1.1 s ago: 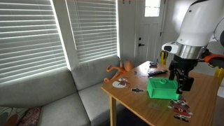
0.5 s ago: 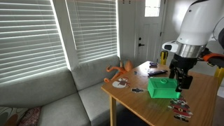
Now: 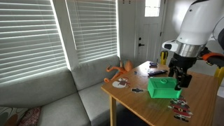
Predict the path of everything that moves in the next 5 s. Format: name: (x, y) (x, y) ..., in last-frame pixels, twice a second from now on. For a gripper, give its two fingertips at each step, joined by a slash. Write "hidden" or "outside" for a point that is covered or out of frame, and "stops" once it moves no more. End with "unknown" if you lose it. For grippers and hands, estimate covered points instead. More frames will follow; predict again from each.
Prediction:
green toy treasure chest: (164, 87) (164, 87) (163, 87) (163, 87) (163, 86) (162, 85) (160, 84) (160, 83) (159, 84) stops
gripper: (171, 77)/(177, 89) (170, 78)/(175, 88) (170, 78)/(175, 88) (170, 77)/(176, 88) (170, 76)/(176, 88) (169, 75)/(176, 87) (168, 77)/(173, 85) (168, 78)/(171, 82) (167, 79)/(170, 83) stops

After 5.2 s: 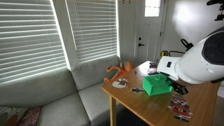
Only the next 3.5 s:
green toy treasure chest: (157, 84) (158, 85) (162, 90) (162, 90) (160, 89) stops
gripper: (167, 81)/(170, 85) (168, 82)/(171, 86) (175, 94)/(178, 99) (178, 103)/(184, 109) (174, 97)/(186, 113) (172, 85)/(183, 102) (176, 66)/(182, 80) (180, 52)/(183, 61)

